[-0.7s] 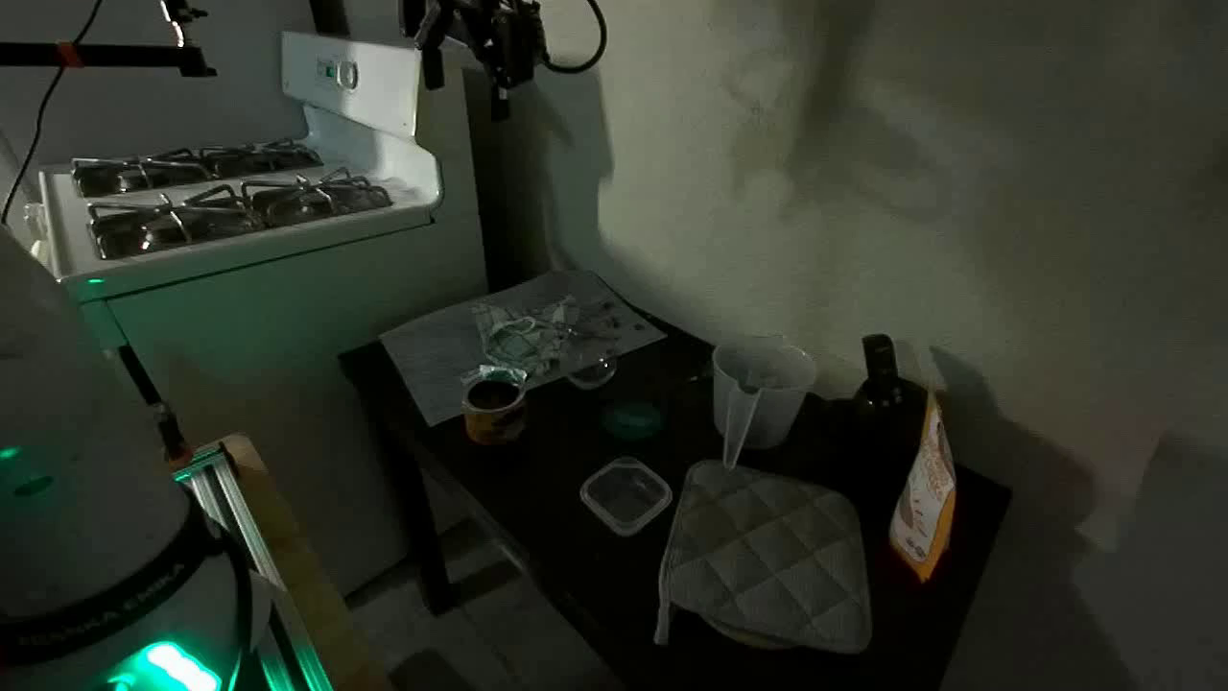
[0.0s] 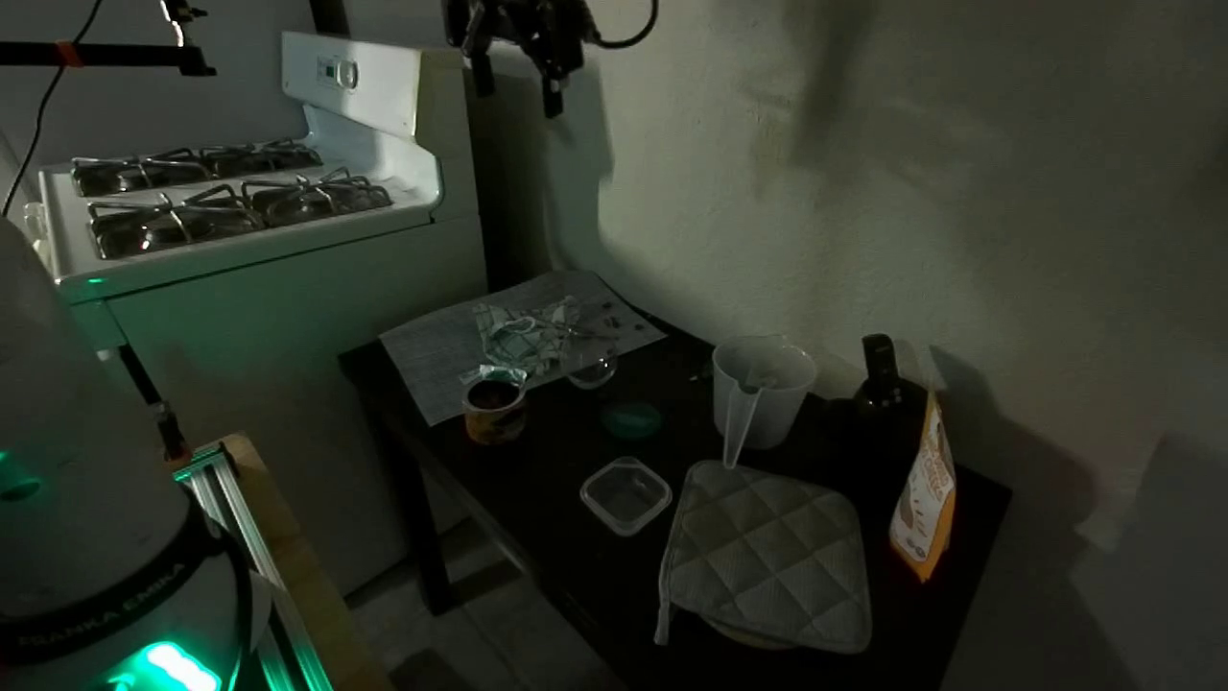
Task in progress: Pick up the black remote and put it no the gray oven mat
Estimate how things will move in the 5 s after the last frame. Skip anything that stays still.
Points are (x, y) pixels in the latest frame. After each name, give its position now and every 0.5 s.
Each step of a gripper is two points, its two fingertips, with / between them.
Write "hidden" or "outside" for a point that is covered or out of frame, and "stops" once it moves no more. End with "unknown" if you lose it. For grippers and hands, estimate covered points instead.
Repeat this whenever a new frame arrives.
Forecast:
gripper: (555, 116)/(492, 99) (762, 131)/(683, 150) (858, 157)/(776, 176) (883, 232)/(811, 234) (907, 335)/(836, 330) (907, 334)/(837, 330) (907, 334)/(837, 330) (919, 326)/(846, 326) (917, 337)/(849, 340) (923, 336)/(857, 344) (915, 348)/(866, 354)

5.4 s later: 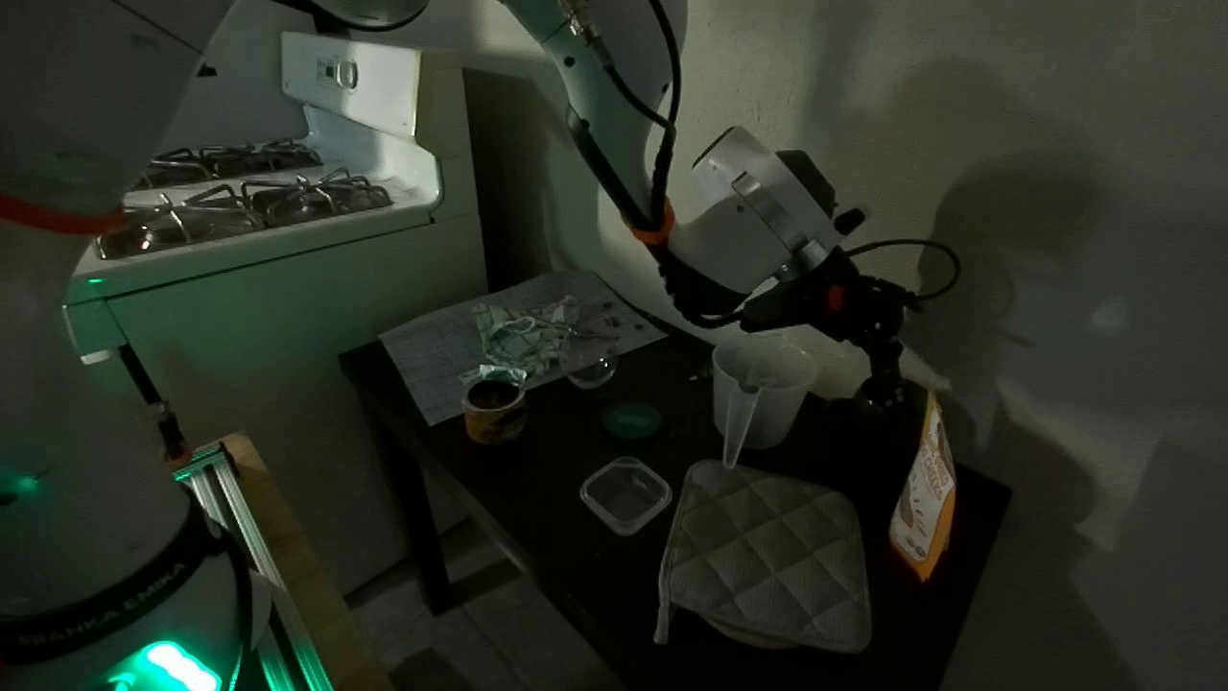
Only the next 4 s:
black remote: (888, 401) (894, 372) (879, 294) (796, 303) (792, 382) (750, 468) (759, 502) (783, 521) (806, 541)
gripper: (899, 353)/(879, 355) (901, 329)/(884, 331) (885, 248)/(868, 252) (801, 241)/(784, 245) (788, 303)/(770, 311) (726, 400)/(708, 408) (723, 411)/(707, 423) (745, 415)/(732, 428) (760, 473)/(728, 495)

